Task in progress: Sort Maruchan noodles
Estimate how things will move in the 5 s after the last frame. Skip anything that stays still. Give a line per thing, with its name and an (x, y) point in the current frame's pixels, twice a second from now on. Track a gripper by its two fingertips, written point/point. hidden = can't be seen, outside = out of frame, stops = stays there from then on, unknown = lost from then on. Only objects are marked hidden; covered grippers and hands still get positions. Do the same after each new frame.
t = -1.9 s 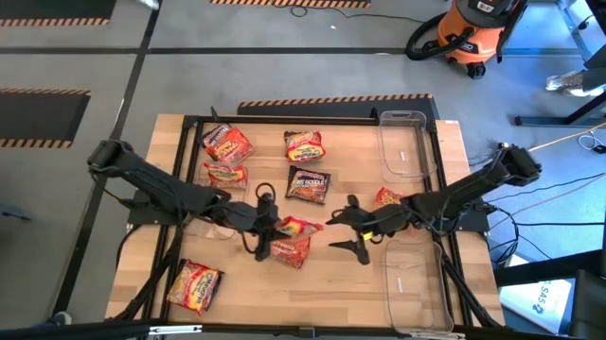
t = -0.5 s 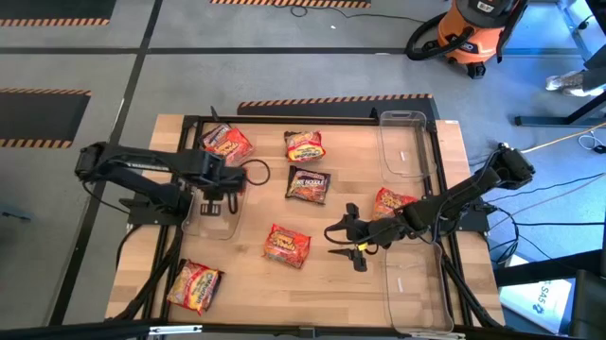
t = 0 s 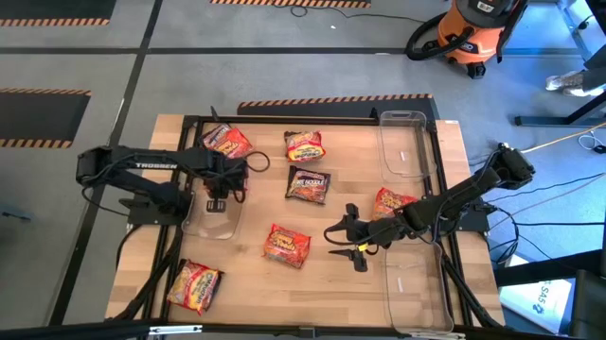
robot's left gripper: (225, 190)/(224, 194) (226, 184)/(226, 192) (227, 175)/(227, 184) (236, 170)/(237, 180) (257, 202)/(259, 211) (280, 233)/(280, 244) (285, 248)/(285, 259) (288, 238)/(289, 249) (295, 226)/(297, 236) stops
robot's right gripper: (328, 252)/(327, 233) (328, 251)/(327, 232) (327, 251)/(326, 232) (326, 253)/(325, 234) (326, 252)/(325, 233) (330, 245)/(330, 226) (336, 237)/(337, 220) (322, 188)/(330, 175) (322, 146)/(331, 141) (314, 153)/(322, 151) (310, 153)/(318, 150)

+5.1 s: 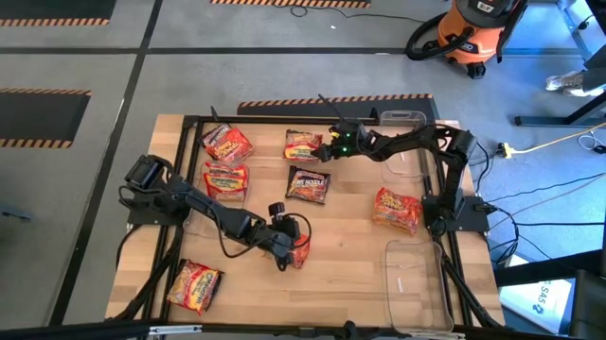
red and yellow Maruchan packet: (302, 145) (302, 147) (301, 148) (303, 159) (308, 176) (309, 189) (309, 190) (308, 191) (306, 190) (302, 192) (299, 193)
black noodle packet: (308, 185) (308, 185) (308, 185) (308, 186) (316, 198) (318, 206) stops
robot's left gripper: (299, 227)/(301, 237) (299, 227)/(301, 237) (299, 227)/(301, 237) (299, 227)/(301, 238) (300, 225)/(301, 236) (303, 203)/(305, 215) (300, 186)/(302, 199) (300, 187)/(301, 200) (300, 186)/(301, 198) (293, 180)/(295, 193) (285, 182)/(288, 194)
robot's right gripper: (310, 153)/(317, 150) (310, 151)/(314, 150) (312, 150)/(312, 150) (311, 158)/(311, 158) (318, 177)/(318, 177) (318, 190)/(318, 190) (322, 197)/(322, 197) (322, 209)/(322, 209) (319, 204)/(319, 204) (303, 207)/(304, 191) (297, 204)/(299, 188)

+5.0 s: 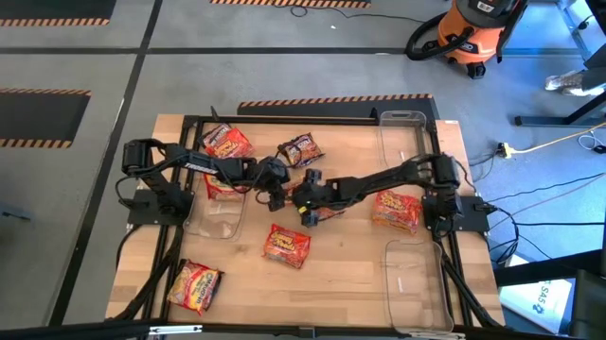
red and yellow Maruchan packet: (299, 193) (301, 187) (303, 184) (302, 184) (303, 183) (305, 182) (305, 182) (303, 180) (301, 180) (307, 192) (306, 203)
robot's left gripper: (285, 182)/(288, 194) (286, 185)/(289, 197) (289, 192)/(290, 204) (290, 196)/(291, 209) (291, 195)/(292, 208) (286, 186)/(289, 199) (289, 187)/(292, 200) (292, 188)/(295, 200) (294, 190)/(297, 202) (288, 189)/(290, 204) (296, 194)/(298, 212)
robot's right gripper: (297, 204)/(299, 188) (304, 194)/(304, 183) (304, 187)/(304, 187) (306, 192)/(306, 192) (320, 185)/(320, 185) (322, 173)/(327, 166) (313, 184)/(323, 177) (303, 185)/(308, 179) (300, 189)/(302, 185) (311, 196)/(311, 191) (308, 213)/(308, 207)

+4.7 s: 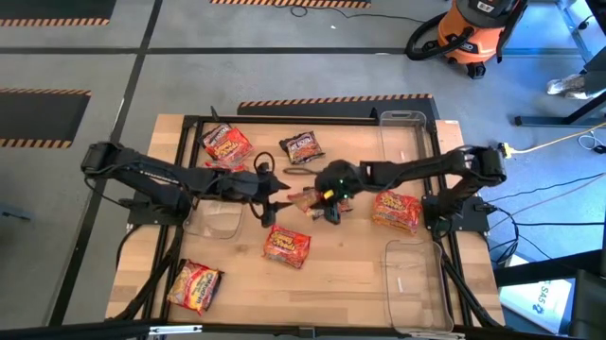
red and yellow Maruchan packet: (309, 200) (305, 205) (304, 206) (302, 198) (295, 183) (289, 170) (290, 167) (296, 175) (301, 184) (306, 191) (305, 193)
robot's left gripper: (291, 189)/(293, 204) (300, 198)/(302, 215) (304, 203)/(305, 213) (297, 197)/(297, 205) (289, 178)/(288, 186) (286, 166)/(286, 176) (285, 164)/(284, 174) (285, 165)/(284, 177) (277, 168)/(279, 184) (282, 170)/(284, 188) (305, 178)/(306, 197)
robot's right gripper: (310, 207)/(310, 202) (307, 214)/(306, 209) (305, 214)/(305, 206) (338, 207)/(339, 193) (325, 199)/(326, 185) (313, 184)/(316, 163) (286, 182)/(288, 160) (286, 176)/(287, 169) (311, 182)/(311, 176) (314, 201)/(314, 196) (312, 203)/(313, 198)

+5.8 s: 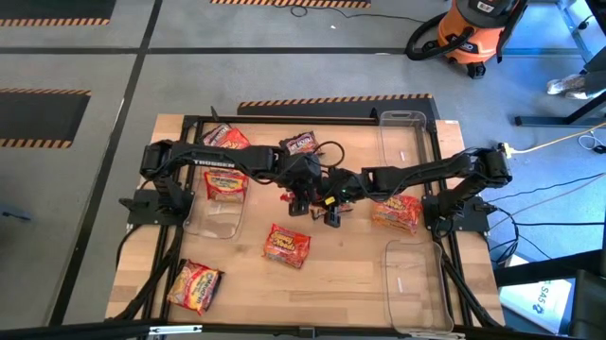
red and yellow Maruchan packet: (304, 195) (295, 192) (286, 189) (265, 189) (232, 191) (228, 192) (231, 192) (235, 192) stops
clear plastic container: (217, 200) (217, 200) (217, 200) (217, 200) (218, 200) (222, 200) (228, 200) (233, 199) stops
robot's left gripper: (312, 184)/(312, 200) (308, 191)/(308, 196) (290, 184)/(290, 189) (265, 181)/(265, 187) (229, 187)/(229, 193) (233, 196)/(233, 201) (237, 193)/(238, 198) (235, 192)/(236, 197) (232, 187)/(235, 196) (234, 182)/(238, 194) (251, 176)/(254, 190)
robot's right gripper: (312, 203)/(313, 198) (313, 203)/(315, 194) (329, 196)/(331, 184) (340, 195)/(342, 183) (336, 196)/(338, 184) stops

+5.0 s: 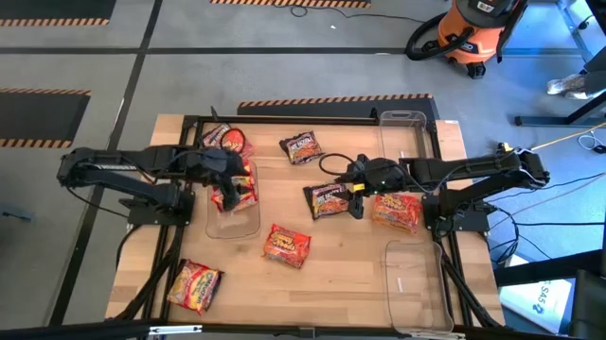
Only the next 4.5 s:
red and yellow Maruchan packet: (194, 286) (194, 286) (194, 286) (194, 286) (194, 286) (195, 287) (196, 288) (196, 288) (237, 292) (256, 285)
robot's left gripper: (251, 176)/(254, 190) (269, 212)/(269, 226) (263, 243)/(260, 258) (264, 250)/(260, 265) (222, 263)/(222, 279) (168, 277)/(172, 292) (211, 280)/(211, 295) (169, 277)/(170, 292) (213, 285)/(213, 300) (237, 274)/(237, 290)
robot's right gripper: (332, 194)/(335, 182) (325, 231)/(326, 213) (315, 250)/(316, 233) (307, 251)/(307, 235) (307, 255)/(307, 238) (308, 255)/(306, 237) (307, 254)/(306, 236) (307, 254)/(306, 236) (307, 254)/(306, 236) (301, 271)/(303, 256)

